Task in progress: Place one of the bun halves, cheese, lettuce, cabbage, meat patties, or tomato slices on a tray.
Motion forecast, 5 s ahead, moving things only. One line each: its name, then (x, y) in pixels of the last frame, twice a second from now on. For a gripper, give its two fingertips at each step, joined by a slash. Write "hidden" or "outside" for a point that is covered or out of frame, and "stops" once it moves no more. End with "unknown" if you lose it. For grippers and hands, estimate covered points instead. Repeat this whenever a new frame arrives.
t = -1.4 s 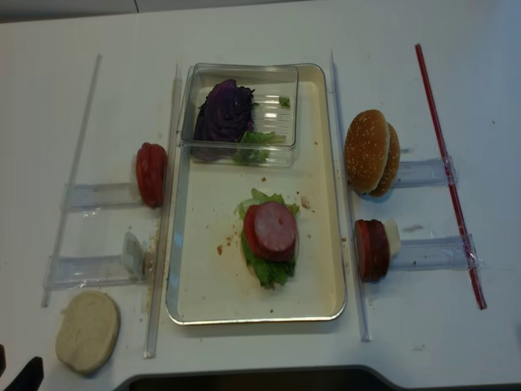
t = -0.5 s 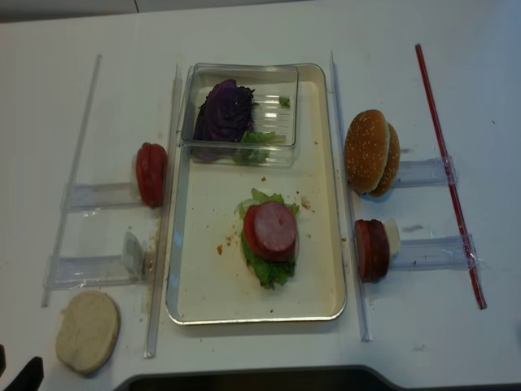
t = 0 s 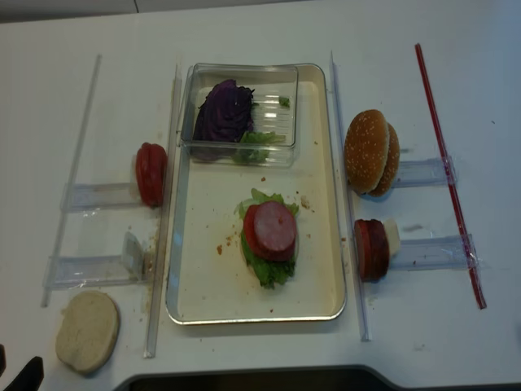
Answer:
black robot gripper: (2, 346)/(39, 358) (2, 295)/(40, 306) (2, 244)/(40, 254) (2, 193)/(41, 202) (72, 143)/(114, 153) (146, 93)/(191, 105) (183, 106)/(222, 114) (204, 110)/(239, 116) (215, 110)/(239, 114) (220, 105)/(233, 108) (220, 96)/(229, 98)

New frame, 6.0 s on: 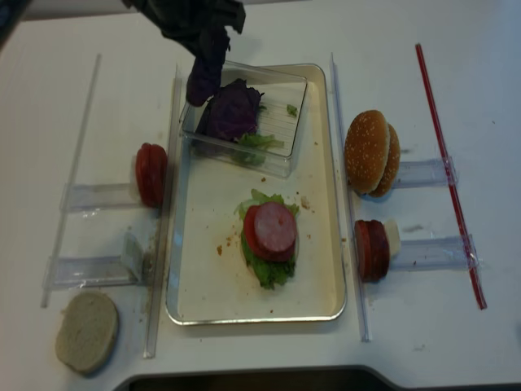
purple cabbage leaf: (208, 65) (212, 130) (243, 188) (253, 209) (258, 219) (263, 225) (268, 225) (273, 226) (272, 224) (272, 221) (272, 219)
black robot gripper: (201, 58)/(210, 60) (208, 116)/(220, 119) (242, 173)/(254, 177) (254, 198)/(265, 200) (258, 208)/(269, 210) (262, 215)/(273, 217) (264, 218)/(276, 220) (266, 221)/(279, 223) (257, 213)/(274, 217) (248, 205)/(269, 210) (238, 197)/(264, 203)

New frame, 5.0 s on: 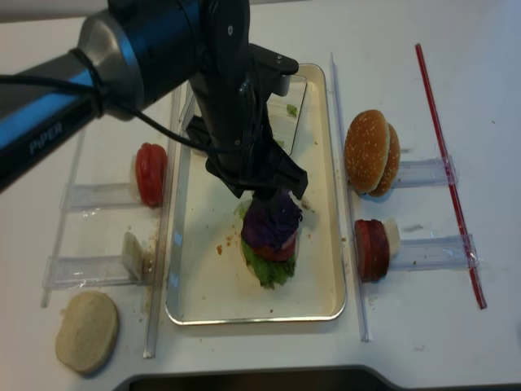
black robot gripper: (238, 196)/(264, 202) (167, 184)/(200, 189) (96, 172)/(137, 175) (36, 177)/(83, 179) (22, 246)/(70, 249) (7, 315)/(56, 320) (2, 347)/(50, 356) (1, 352)/(48, 357) stops

